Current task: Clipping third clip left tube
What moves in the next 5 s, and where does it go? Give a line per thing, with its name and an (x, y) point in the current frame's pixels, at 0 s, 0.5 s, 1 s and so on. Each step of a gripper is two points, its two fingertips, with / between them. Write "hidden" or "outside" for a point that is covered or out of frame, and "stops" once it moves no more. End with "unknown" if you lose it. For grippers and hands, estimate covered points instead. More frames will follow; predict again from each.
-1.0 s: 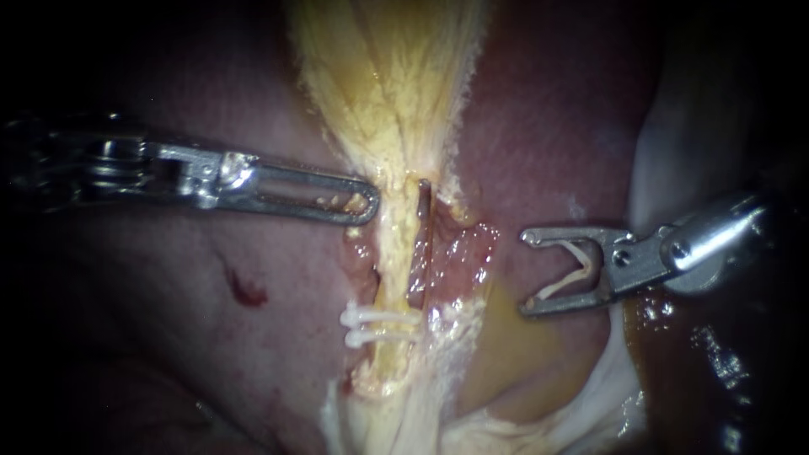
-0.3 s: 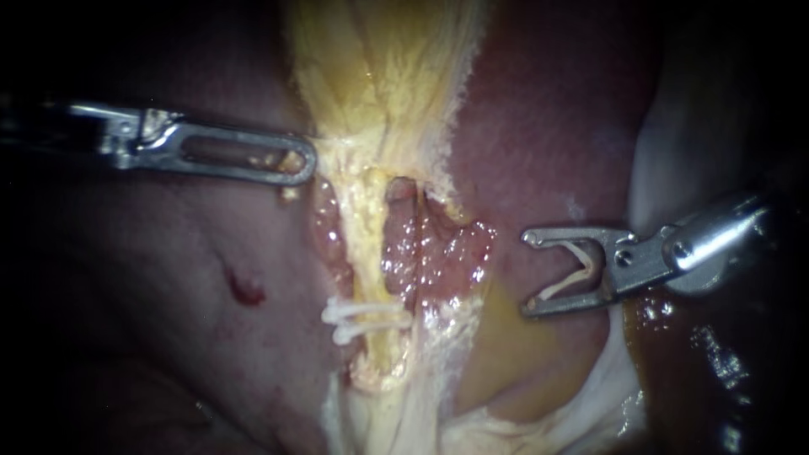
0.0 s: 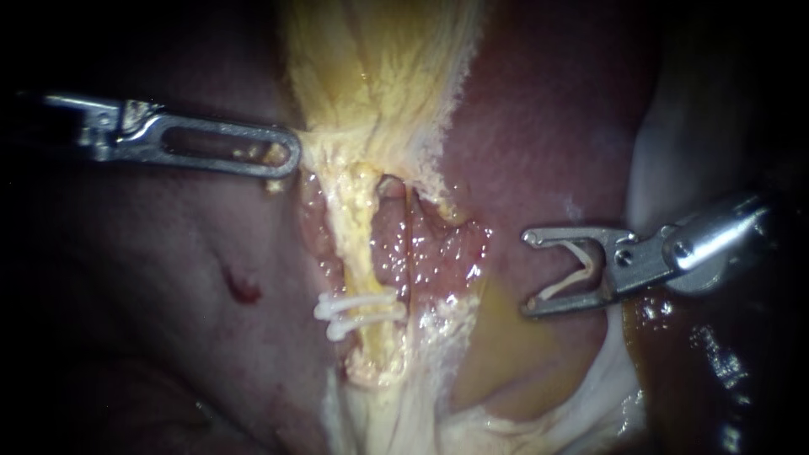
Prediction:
white surgical clip: (566, 269) (522, 273) (466, 271) (444, 261) (435, 256) (407, 265) (372, 284) (344, 283) (338, 277) (338, 253) (343, 258)
right gripper: (523, 236)/(522, 310) (476, 238)/(476, 318) (418, 234)/(415, 315) (398, 228)/(392, 300) (392, 226)/(386, 292) (362, 235)/(359, 305) (320, 258)/(327, 328) (295, 260)/(301, 323) (286, 254)/(290, 314) (286, 229)/(289, 289) (292, 232)/(296, 292)

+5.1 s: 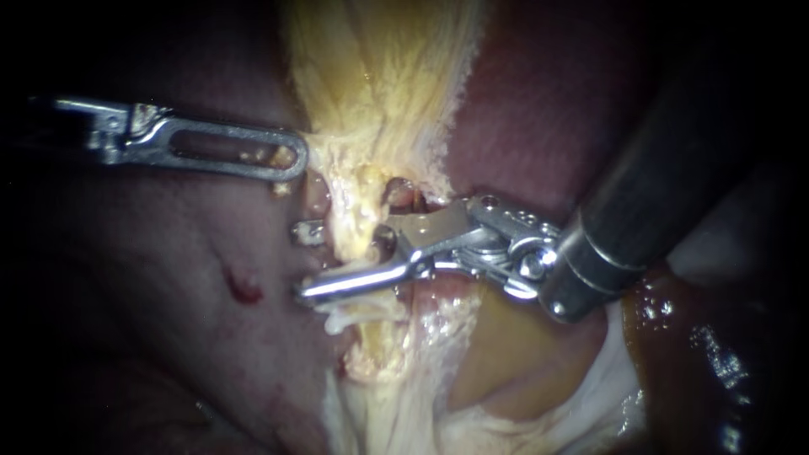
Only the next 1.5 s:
right gripper: (293, 233)/(297, 293) (291, 248)/(300, 310) (293, 245)/(304, 308) (298, 250)/(306, 300)

